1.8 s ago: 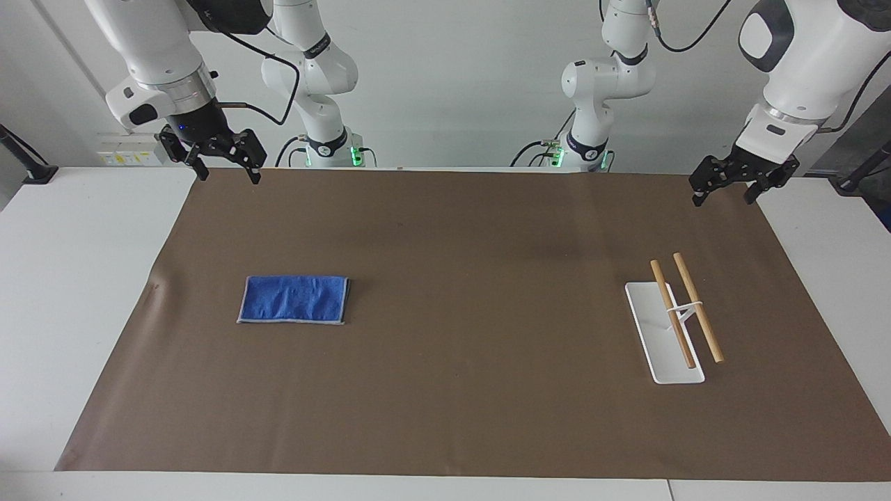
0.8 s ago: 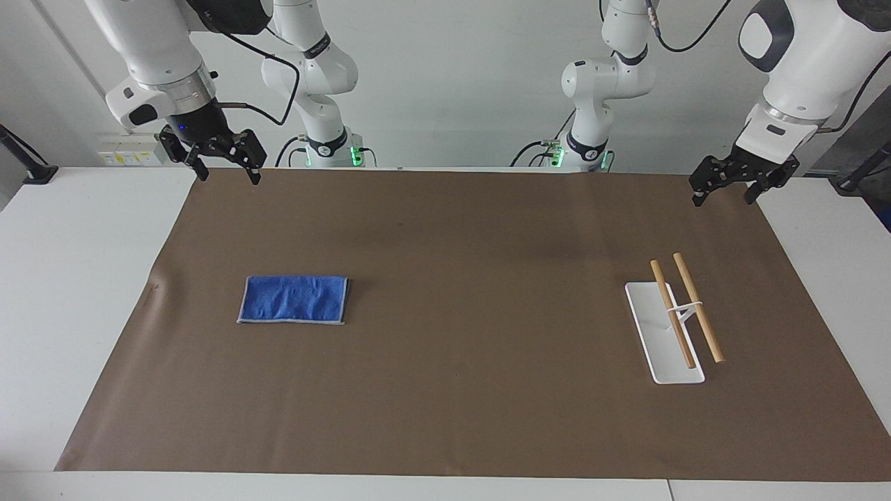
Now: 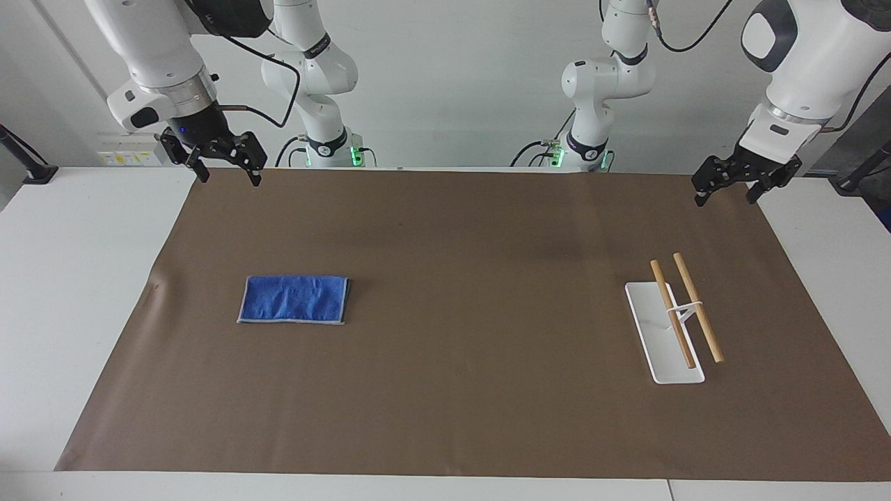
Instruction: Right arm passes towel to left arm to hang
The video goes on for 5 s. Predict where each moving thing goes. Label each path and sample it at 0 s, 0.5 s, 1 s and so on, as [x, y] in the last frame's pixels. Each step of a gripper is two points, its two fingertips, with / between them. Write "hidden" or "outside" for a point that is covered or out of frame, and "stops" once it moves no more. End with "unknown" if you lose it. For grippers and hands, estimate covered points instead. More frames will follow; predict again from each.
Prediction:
blue towel: [292, 299] [292, 299] [292, 299] [292, 299] [292, 299] [292, 299] [293, 300] [301, 305] [313, 305] [365, 289] [441, 260]
robot's right gripper: [207, 179]/[255, 182] [207, 193]/[254, 197] [230, 273]/[274, 275] [254, 300]/[293, 301] [260, 306]/[298, 305] [262, 308]/[300, 307] [265, 308]/[301, 307] [279, 310]/[288, 309] [294, 299]/[296, 298] [351, 283]/[353, 282] [434, 251]/[435, 250]

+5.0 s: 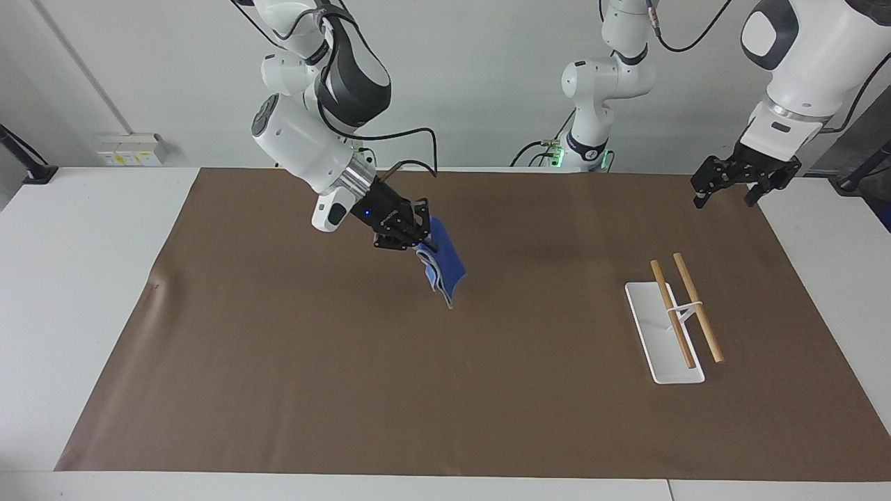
blue towel: [441, 260] [501, 224] [526, 205] [533, 200] [532, 202] [531, 205] [535, 208] [539, 221] [568, 252] [586, 274] [630, 296]
robot's left gripper: [700, 205]/[748, 203] [659, 209]/[699, 210] [608, 217]/[625, 212] [564, 222]/[561, 208] [566, 232]/[551, 217] [557, 227]/[556, 226] [562, 231]/[562, 230] [574, 241]/[573, 241] [578, 245]/[578, 245] [607, 255]/[607, 255] [653, 278]/[653, 277]
robot's right gripper: [434, 251]/[435, 250] [492, 213]/[493, 211] [523, 194]/[523, 193] [528, 193]/[529, 191] [528, 193]/[529, 192] [526, 197]/[527, 196] [525, 198]/[526, 196] [524, 200]/[525, 199] [498, 234]/[515, 212] [426, 282]/[463, 258] [349, 300]/[393, 286]

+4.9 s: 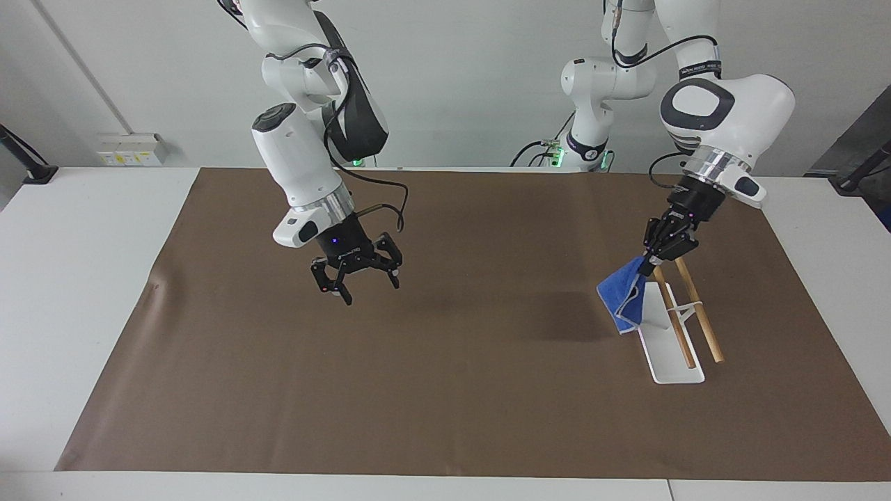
blue towel: [625, 294] [660, 309] [692, 306] [694, 301] [687, 299] [672, 301] stops
robot's left gripper: [643, 273]/[643, 273] [706, 298]/[706, 298] [753, 293]/[752, 292] [769, 287]/[768, 286] [755, 285]/[753, 284] [770, 288]/[752, 273] [763, 281]/[747, 259] [681, 249]/[689, 229] [616, 234]/[641, 218] [630, 219]/[670, 213] [666, 198]/[711, 194]
robot's right gripper: [353, 302]/[396, 287] [335, 279]/[382, 272] [301, 258]/[350, 257] [243, 214]/[292, 219] [224, 203]/[271, 209] [184, 185]/[231, 193] [190, 184]/[237, 191] [196, 182]/[243, 188] [195, 181]/[242, 187] [206, 182]/[251, 186] [204, 182]/[250, 185]

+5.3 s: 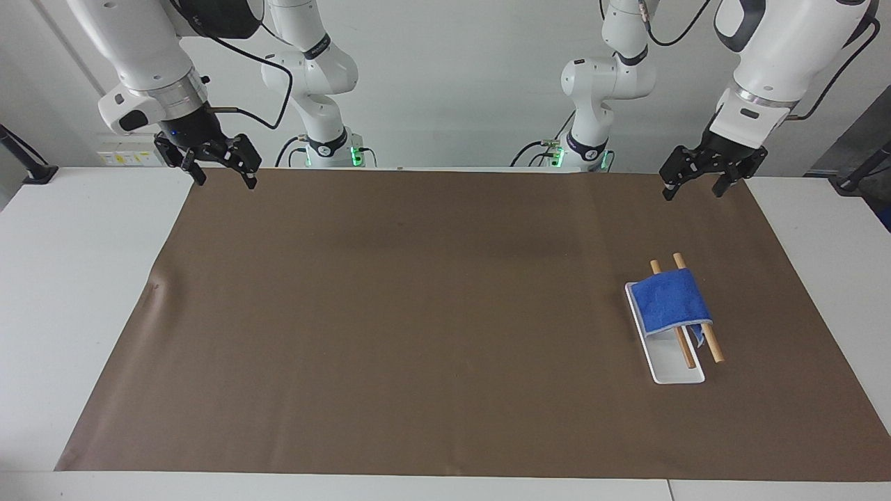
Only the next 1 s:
robot's left gripper: [669, 197]/[715, 193] [686, 198]/[731, 193] [691, 196]/[737, 192]

